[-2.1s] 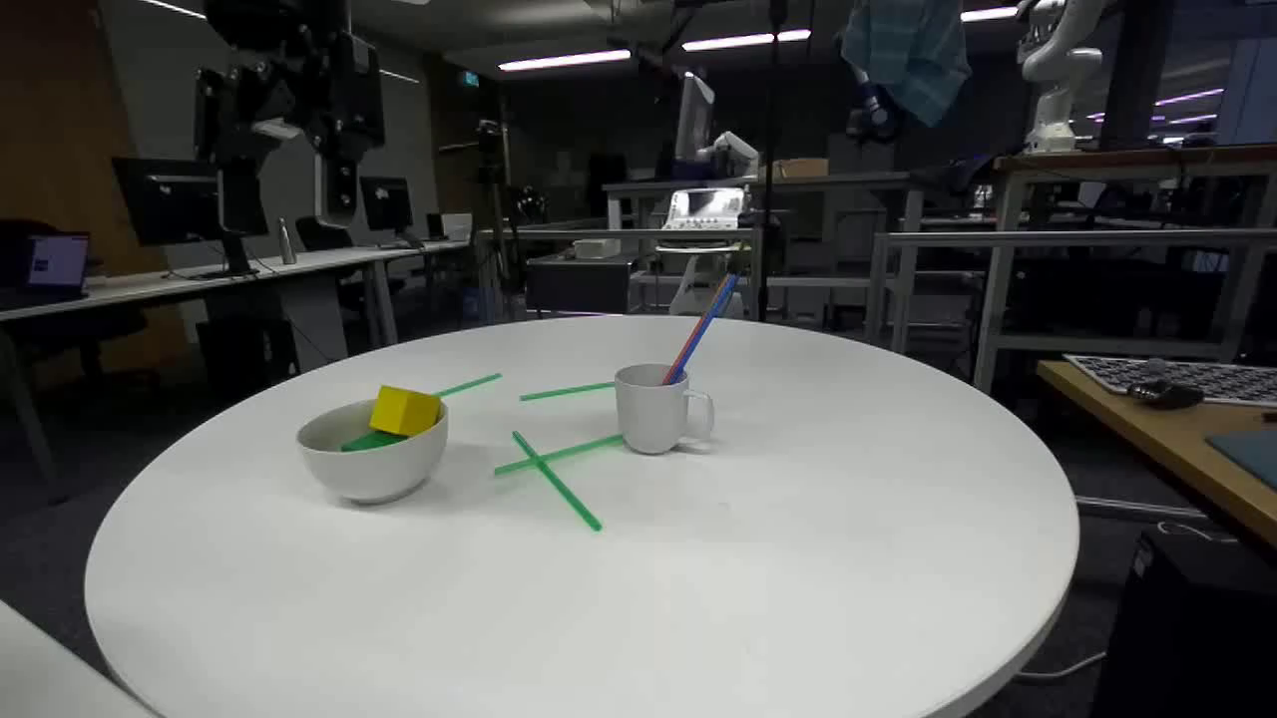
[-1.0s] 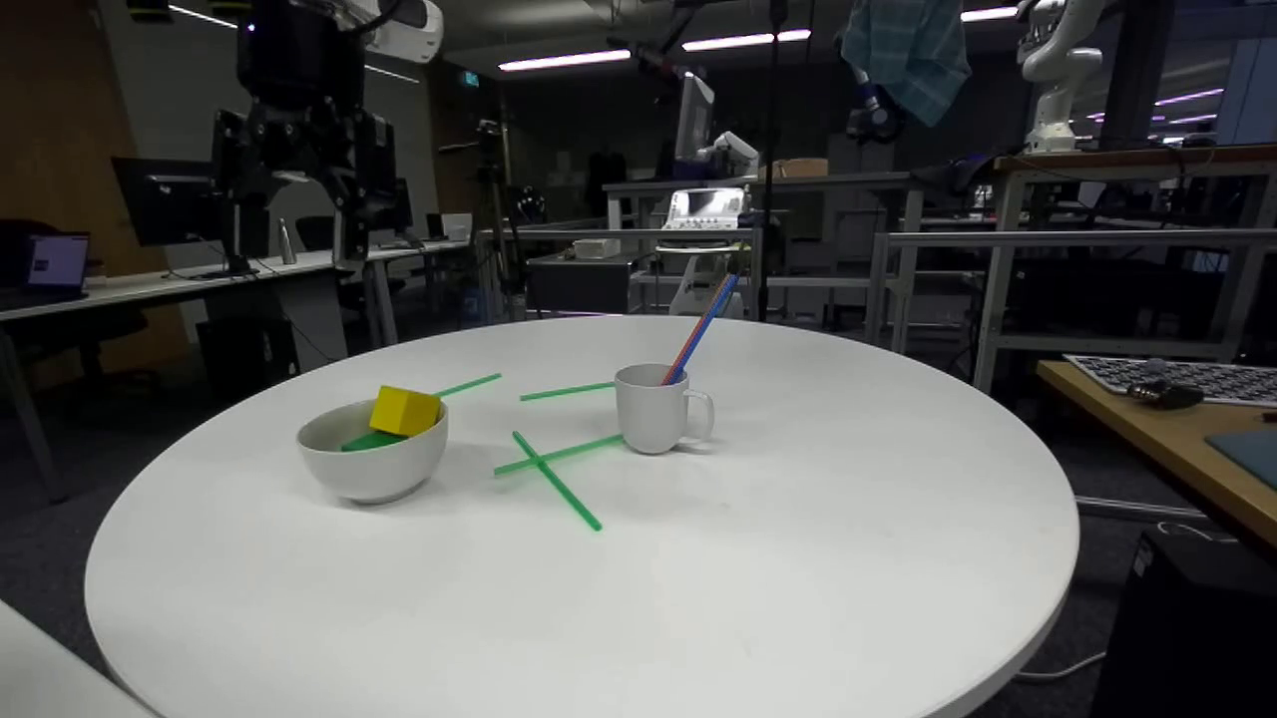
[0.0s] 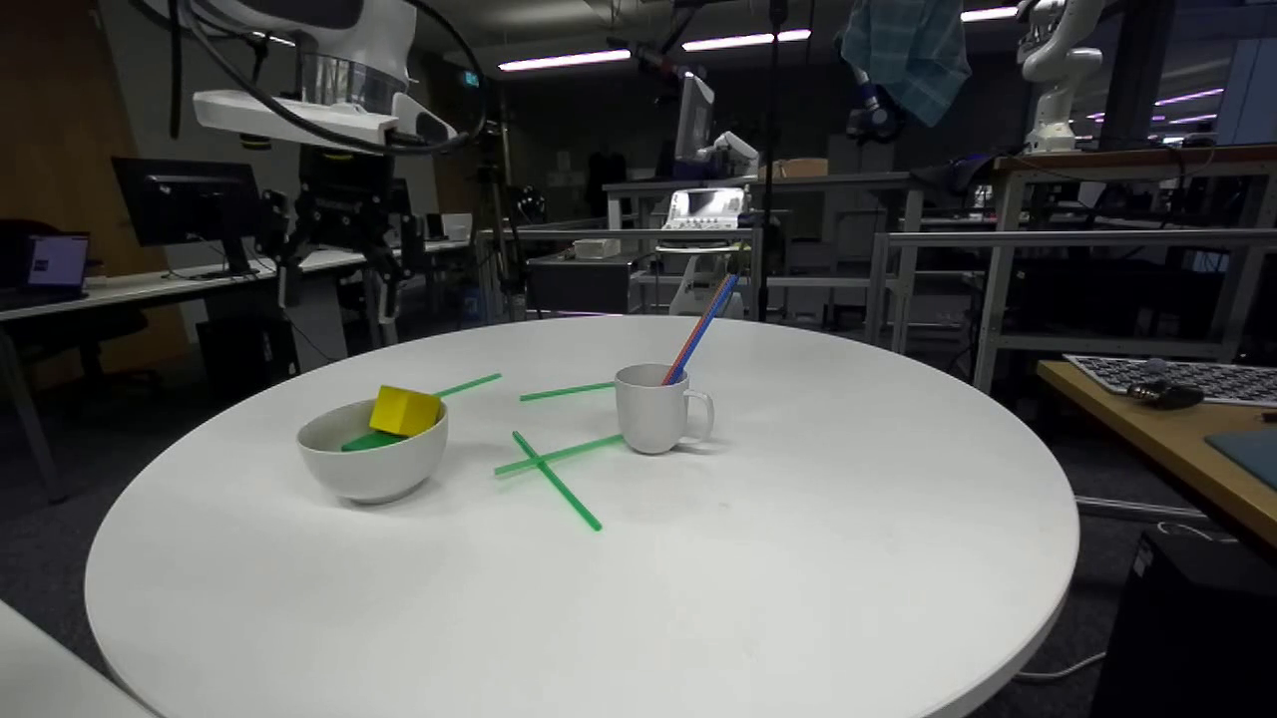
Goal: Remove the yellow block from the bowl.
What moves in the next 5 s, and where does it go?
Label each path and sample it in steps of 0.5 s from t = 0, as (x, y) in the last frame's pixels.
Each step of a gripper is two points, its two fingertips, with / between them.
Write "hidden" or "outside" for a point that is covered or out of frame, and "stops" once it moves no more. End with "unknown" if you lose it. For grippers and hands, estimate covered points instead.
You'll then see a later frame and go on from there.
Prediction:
gripper: (384, 323)/(295, 308) (431, 309)/(354, 294) (441, 334)/(366, 316) (436, 351)/(360, 332) (425, 365)/(348, 345) (405, 384)/(327, 362) (386, 392)/(307, 366) (408, 394)/(332, 371) (422, 393)/(347, 370) (415, 401)/(339, 377) (415, 401)/(340, 378)

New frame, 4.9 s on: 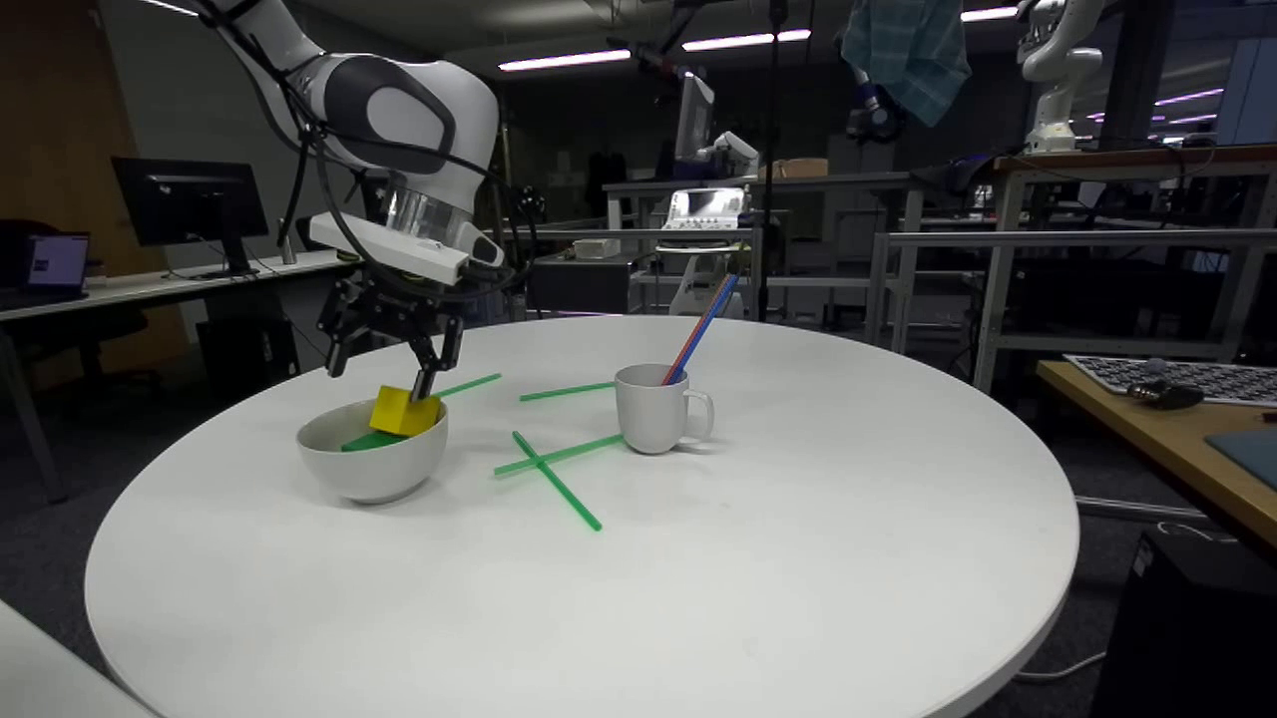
yellow block: (405, 413) (391, 409) (381, 409) (383, 409) (377, 407) (374, 407) (382, 386) (381, 376) (376, 372) (372, 370) (381, 385)
gripper: (414, 401)/(339, 378) (409, 396)/(337, 372) (407, 394)/(335, 370) (416, 406)/(343, 385) (412, 410)/(346, 393) (402, 412)/(356, 399) (409, 395)/(364, 384) (410, 370)/(365, 361) (386, 369)/(340, 360) (396, 368)/(352, 367) (402, 382)/(360, 384)

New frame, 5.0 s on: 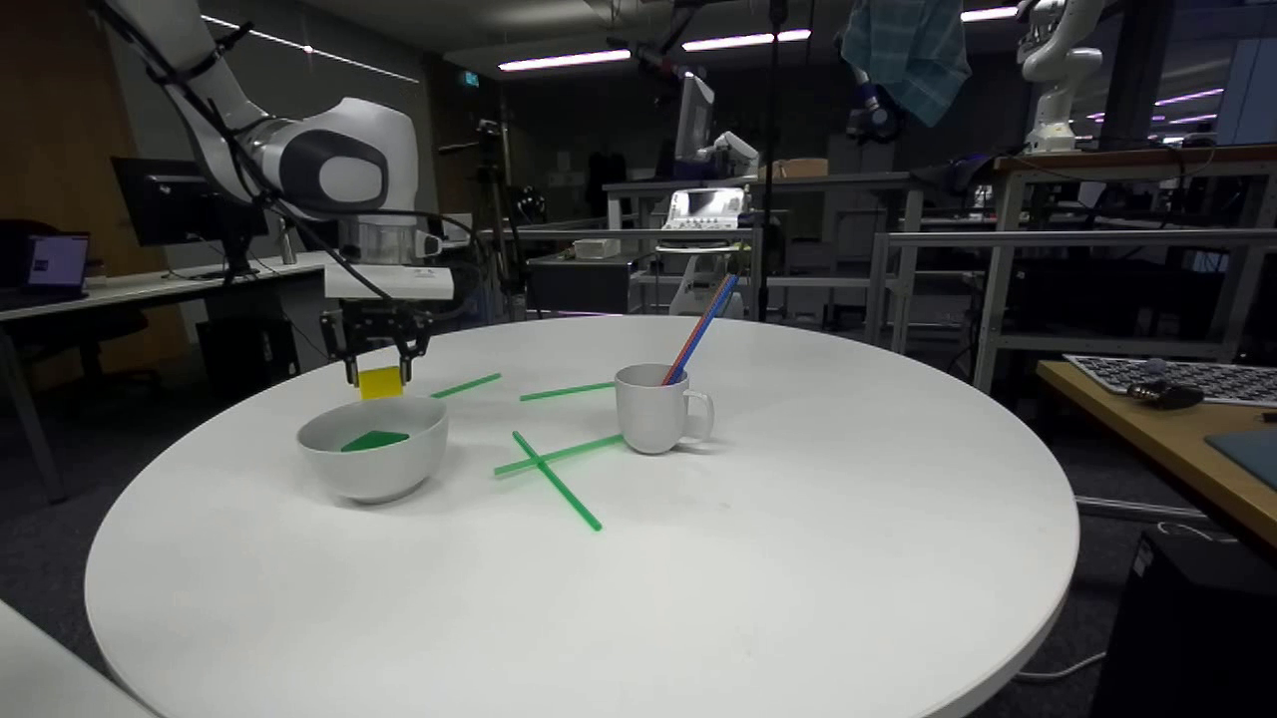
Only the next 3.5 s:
gripper: (402, 382)/(360, 384) (408, 399)/(368, 403) (423, 392)/(358, 398) (433, 375)/(369, 382) (446, 306)/(385, 317) (442, 302)/(375, 311) stops

